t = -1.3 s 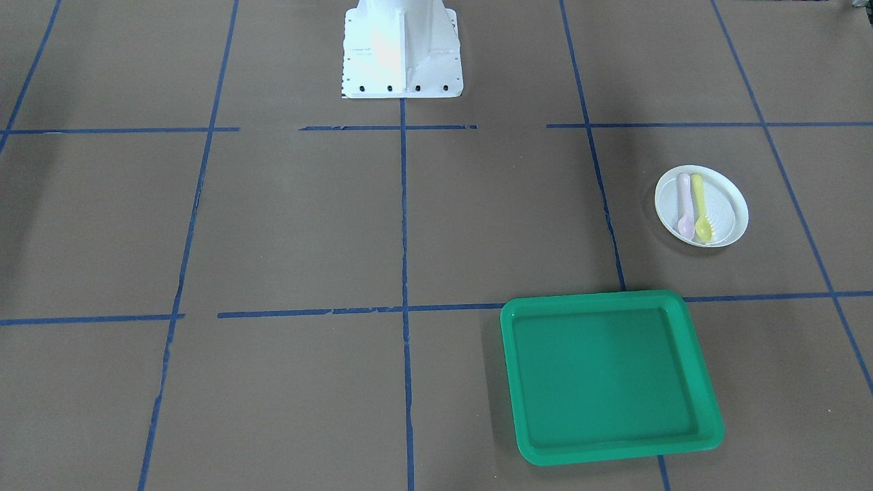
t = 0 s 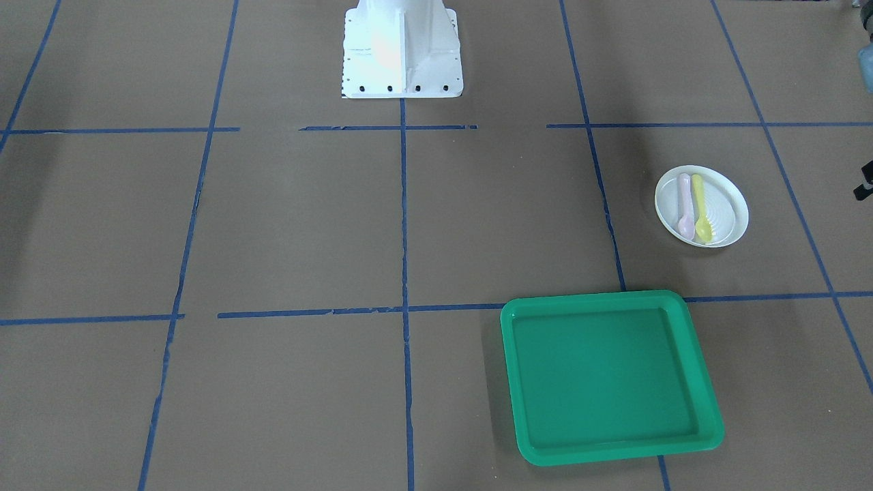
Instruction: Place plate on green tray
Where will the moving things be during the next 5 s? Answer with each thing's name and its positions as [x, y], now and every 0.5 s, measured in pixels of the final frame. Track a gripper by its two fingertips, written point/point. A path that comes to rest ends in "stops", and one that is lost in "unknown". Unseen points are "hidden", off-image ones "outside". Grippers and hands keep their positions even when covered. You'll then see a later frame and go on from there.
white round plate: [701, 206] [701, 206] [701, 206] [698, 210] [694, 213] [693, 209] [685, 219] [658, 274] [631, 329] [614, 361] [610, 362]
pink plastic spoon: [685, 207] [685, 207] [685, 207] [682, 213] [680, 219] [679, 215] [670, 226] [643, 281] [616, 336] [599, 368] [597, 370]
yellow plastic spoon: [701, 210] [701, 210] [701, 210] [698, 215] [695, 220] [695, 215] [688, 225] [663, 279] [637, 333] [620, 365] [616, 366]
robot's left gripper: outside/[858, 196] [820, 225]/[777, 222] [777, 225]/[737, 224] [762, 224]/[726, 222] [738, 221]/[730, 220] [723, 210]/[722, 210] [736, 213]/[735, 213] [717, 280]/[716, 280] [679, 348]/[678, 347] [663, 361]/[661, 361] [676, 363]/[649, 361]

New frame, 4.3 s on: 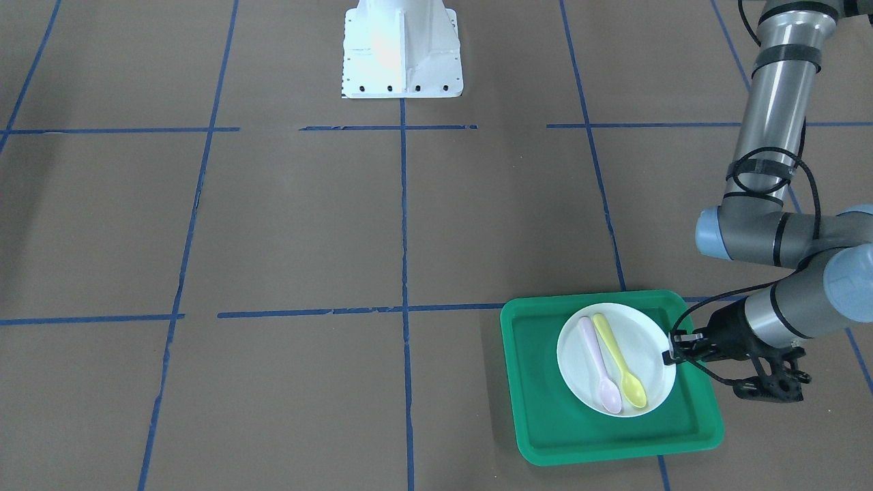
robot's left gripper: [665, 359]/[664, 359] [667, 363]/[655, 361] [698, 358]/[653, 356] [779, 300]/[730, 301] outside/[855, 212] outside outside stops

